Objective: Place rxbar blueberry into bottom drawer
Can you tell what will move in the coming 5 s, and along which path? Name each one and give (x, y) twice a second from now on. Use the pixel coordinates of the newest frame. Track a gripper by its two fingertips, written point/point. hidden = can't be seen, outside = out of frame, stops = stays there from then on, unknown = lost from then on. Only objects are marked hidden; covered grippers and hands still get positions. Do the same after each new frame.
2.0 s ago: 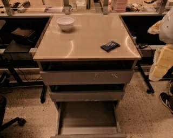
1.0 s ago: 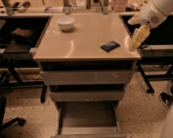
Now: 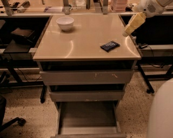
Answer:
yellow-fingered robot gripper: (125, 35)/(130, 15) (119, 33)/(128, 17) (111, 33)/(122, 20) (110, 36)/(121, 25) (108, 39)/(119, 29) (106, 43)/(117, 34) (105, 45)/(116, 36) (106, 46)/(117, 38) (105, 47)/(116, 39) (103, 46)/(114, 39) (101, 47)/(112, 42)

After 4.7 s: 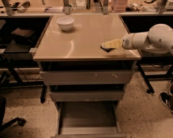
dark blue rxbar: (110, 46) (110, 46) (110, 46) (110, 46) (109, 46) (108, 46) (107, 46) (106, 46) (106, 47) (107, 46) (108, 47)
yellow-fingered robot gripper: (102, 46)/(114, 40) (100, 48)/(112, 42) (100, 49)/(112, 43) (97, 51)/(110, 46) (95, 54)/(109, 48) (97, 52)/(111, 47) (99, 50)/(112, 46) (99, 50)/(111, 46) (100, 49)/(111, 45) (102, 49)/(111, 45) (104, 49)/(112, 46)

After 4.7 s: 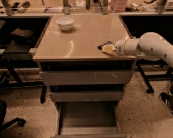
dark blue rxbar: (107, 46) (108, 48) (112, 48) (115, 48) (124, 55) (134, 68) (133, 75) (119, 85) (98, 100) (87, 110) (83, 111)
yellow-fingered robot gripper: (102, 49)/(111, 45) (104, 50)/(113, 46) (108, 50)/(117, 46) (111, 50)/(121, 45) (120, 59)/(131, 52) (130, 73)/(142, 63) (129, 80)/(141, 70) (115, 90)/(127, 80) (94, 106)/(105, 95) (83, 115)/(93, 104) (79, 116)/(88, 105)

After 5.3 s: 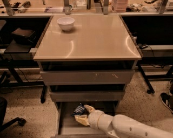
dark blue rxbar: (79, 111) (79, 105) (82, 106) (86, 106) (93, 107) (98, 109) (97, 113) (97, 116) (98, 115) (98, 116) (99, 118)
yellow-fingered robot gripper: (75, 116)/(85, 106) (75, 110)/(85, 101) (77, 109)/(87, 102) (81, 109)/(91, 103) (89, 109)/(99, 105) (93, 110)/(104, 107) (92, 114)/(103, 111) (93, 117)/(102, 114) (94, 116)/(103, 114) (94, 117)/(103, 115) (95, 119)/(104, 117)

